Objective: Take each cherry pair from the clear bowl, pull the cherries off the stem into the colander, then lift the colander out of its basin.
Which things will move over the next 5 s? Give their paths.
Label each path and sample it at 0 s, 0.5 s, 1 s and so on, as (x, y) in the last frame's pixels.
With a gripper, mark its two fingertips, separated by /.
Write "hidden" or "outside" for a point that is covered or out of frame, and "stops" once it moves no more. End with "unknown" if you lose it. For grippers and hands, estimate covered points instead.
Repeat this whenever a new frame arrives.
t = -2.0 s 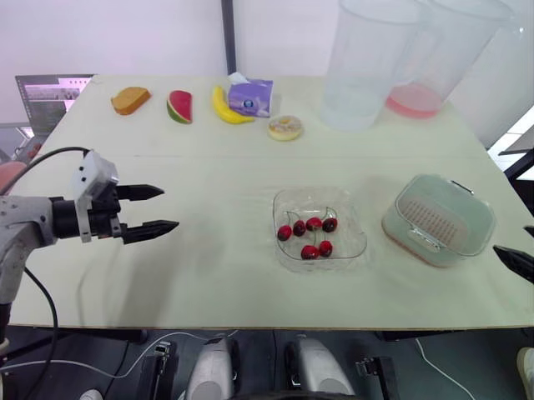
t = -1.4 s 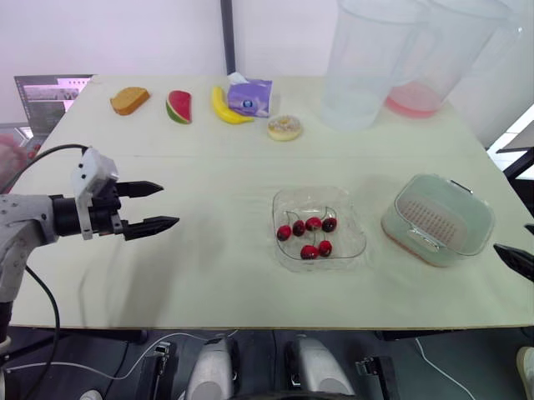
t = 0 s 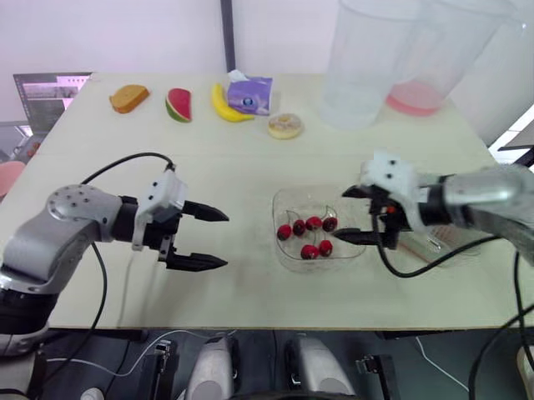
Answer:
red cherry: (325, 248) (325, 248) (329, 250) (313, 244) (312, 245) (312, 245) (312, 245) (312, 245) (311, 245) (323, 212) (313, 190)
red cherry: (310, 252) (310, 252) (312, 252) (304, 254) (304, 254) (304, 254) (304, 254) (304, 254) (303, 255) (305, 227) (295, 203)
green forked cherry stem: (319, 237) (319, 237) (322, 237) (294, 242) (294, 242) (294, 242) (294, 242) (294, 242) (294, 242) (306, 207) (303, 177)
left gripper: (229, 219)/(228, 263) (233, 219)/(232, 262) (233, 220)/(232, 262) (233, 218)/(232, 262) (230, 217)/(230, 259) (231, 215)/(231, 257) (231, 215)/(231, 257) (231, 214)/(231, 257) (231, 214)/(231, 256) (231, 210)/(232, 252) (271, 165)/(279, 190)
right gripper: (341, 195)/(330, 233) (334, 214)/(333, 252) (331, 227)/(335, 259) (320, 238)/(321, 246) (317, 232)/(316, 240) (315, 233)/(317, 243) (313, 232)/(316, 249) (312, 231)/(314, 254) (311, 236)/(312, 253) (324, 206)/(321, 218) (318, 185)/(309, 197)

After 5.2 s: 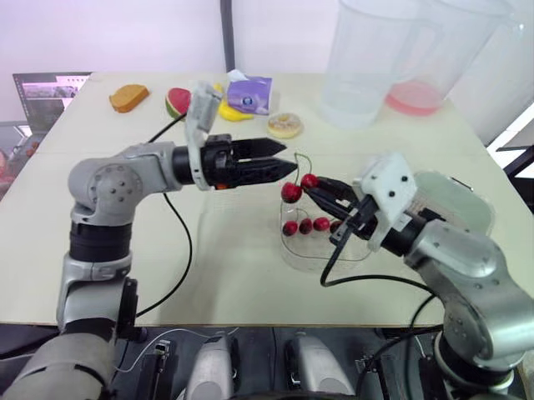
red cherry: (310, 182) (308, 181) (306, 181) (301, 185) (291, 194) (281, 203) (280, 204) (283, 209) (331, 205) (436, 210) hidden
red cherry: (291, 193) (288, 191) (285, 189) (280, 190) (270, 196) (261, 201) (260, 202) (262, 201) (261, 195) (263, 193) (267, 192)
green forked cherry stem: (302, 165) (301, 164) (299, 162) (296, 166) (289, 176) (283, 186) (282, 187) (283, 186) (281, 181) (282, 177) (286, 175)
left gripper: (287, 148)/(298, 166) (292, 147)/(301, 159) (298, 146)/(304, 152) (300, 150)/(303, 153) (296, 162)/(298, 166) (292, 175)/(293, 178) (293, 176)/(294, 180) (295, 175)/(296, 179) (293, 168)/(294, 171) (295, 163)/(296, 167) (299, 161)/(300, 165)
right gripper: (315, 177)/(304, 188) (314, 176)/(301, 187) (312, 176)/(299, 186) (307, 178)/(294, 190) (297, 183)/(285, 202) (287, 188)/(276, 215) (284, 192)/(274, 213) (285, 202)/(275, 214) (333, 199)/(324, 210) (437, 205)/(427, 212) (395, 198)/(382, 211)

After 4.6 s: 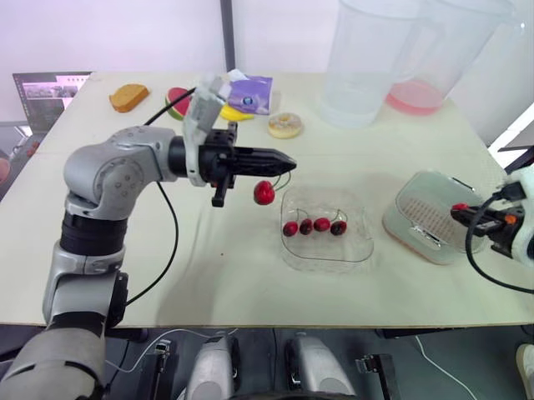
red cherry: (460, 212) hidden hidden hidden (442, 213) (440, 211) (437, 208) hidden hidden hidden hidden
red cherry: (264, 193) (267, 192) (271, 191) (272, 186) (285, 207) (363, 212) (456, 210) hidden hidden hidden hidden
green forked cherry stem: (283, 176) (287, 174) (292, 173) (291, 171) (289, 173) (286, 174) (283, 173) (277, 180) (257, 190) (192, 212) (181, 221)
left gripper: (295, 162)/(296, 166) (300, 161)/(300, 164) (304, 159)/(305, 163) (303, 158)/(304, 161) (302, 159)/(302, 162) (300, 158)/(300, 162) (298, 157)/(298, 161) (292, 164)/(292, 168) (270, 175)/(271, 178) (199, 197)/(202, 202) (179, 198)/(194, 218)
right gripper: (461, 208)/(451, 213) (379, 196)/(365, 211) (298, 185)/(279, 208) (279, 180)/(261, 196) (289, 204)/(276, 213) (365, 209)/(353, 216) (457, 208)/(444, 214) (401, 198)/(383, 224) (353, 192)/(332, 235) (342, 206)/(324, 250) (344, 208)/(326, 251)

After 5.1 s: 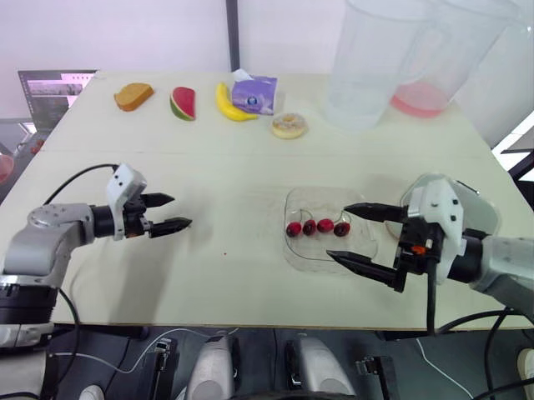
red cherry: (339, 227) (339, 227) (339, 227) (339, 227) (338, 228) (331, 233) (326, 230) (326, 234) (324, 238) (316, 238) (316, 238)
green forked cherry stem: (338, 216) (338, 216) (338, 216) (338, 216) (338, 216) hidden hidden hidden hidden hidden (327, 235)
left gripper: (175, 198)/(192, 221) (213, 184)/(219, 223) (229, 204)/(231, 247) (239, 200)/(240, 241) (240, 200)/(242, 241) (240, 199)/(243, 240) (239, 199)/(242, 239) (238, 198)/(241, 238) (239, 194)/(243, 234) (241, 189)/(247, 227) (244, 186)/(250, 224)
right gripper: (344, 208)/(326, 252) (367, 208)/(345, 244) (370, 213)/(348, 250) (348, 207)/(348, 247) (344, 214)/(344, 246) (334, 221)/(336, 238) (331, 223)/(332, 231) (335, 227)/(337, 235) (332, 228)/(335, 244) (322, 226)/(326, 252) (325, 216)/(329, 243)

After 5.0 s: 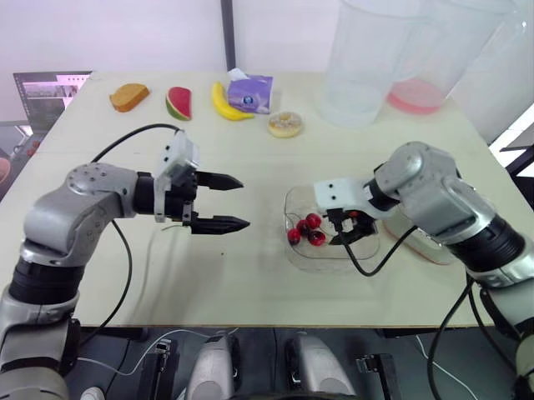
red cherry: (316, 238) (316, 238) (316, 238) (316, 238) (317, 237) (319, 234) (322, 230) (322, 226) (315, 216) (308, 206) (304, 204)
red cherry: (313, 221) (313, 221) (313, 221) (313, 221) (313, 221) (314, 222) (314, 223) (312, 221) (300, 212) (288, 202) (284, 205)
green forked cherry stem: (327, 235) hidden (327, 235) (327, 235) (327, 235) hidden hidden hidden hidden (309, 184) (305, 184)
left gripper: (244, 186)/(250, 224) (244, 186)/(250, 224) (244, 187)/(250, 225) (242, 192)/(249, 228) (243, 191)/(249, 227) (242, 190)/(249, 227) (242, 190)/(249, 227) (247, 187)/(253, 222) (272, 174)/(278, 197) (297, 162)/(302, 173) (310, 168)/(314, 171)
right gripper: (325, 216)/(329, 243) (315, 227)/(318, 253) (318, 216)/(319, 246) (333, 208)/(327, 235) (324, 208)/(317, 229) (323, 213)/(316, 229) (322, 217)/(316, 230) (320, 219)/(315, 228) (316, 212)/(311, 220) (312, 205)/(308, 211) (308, 203)/(303, 209)

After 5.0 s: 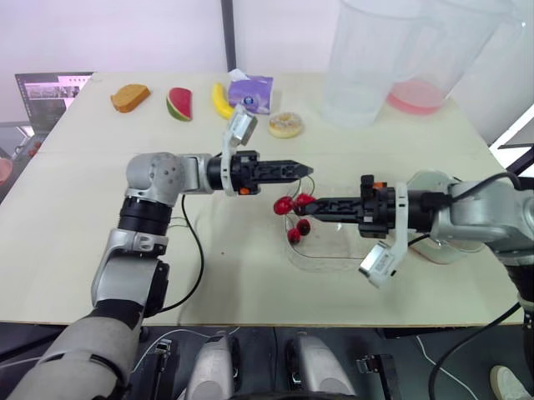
red cherry: (304, 204) (300, 201) (292, 200) (283, 199) (275, 198) (280, 196) (283, 196) (313, 218) (399, 193) (459, 213) hidden
red cherry: (284, 205) (280, 202) (271, 201) (262, 199) (253, 198) (259, 197) (262, 195) (262, 191) (261, 187) (263, 186) (269, 188)
green forked cherry stem: (305, 184) (302, 182) (293, 182) (285, 182) (276, 182) (283, 181) (287, 181) (285, 176) (285, 172) (287, 171) (293, 172)
left gripper: (310, 168)/(314, 171) (308, 168)/(311, 171) (301, 170)/(303, 173) (293, 171)/(295, 174) (286, 173)/(287, 176) (294, 170)/(295, 174) (299, 169)/(300, 172) (301, 161)/(302, 165) (300, 156)/(301, 159) (302, 155)/(303, 158) (308, 157)/(309, 161)
right gripper: (308, 203)/(303, 209) (305, 200)/(299, 206) (304, 196)/(297, 208) (303, 192)/(295, 210) (303, 188)/(294, 212) (291, 187)/(282, 204) (284, 189)/(275, 202) (315, 211)/(305, 221) (402, 187)/(390, 195) (440, 206)/(426, 212) (340, 195)/(320, 209)

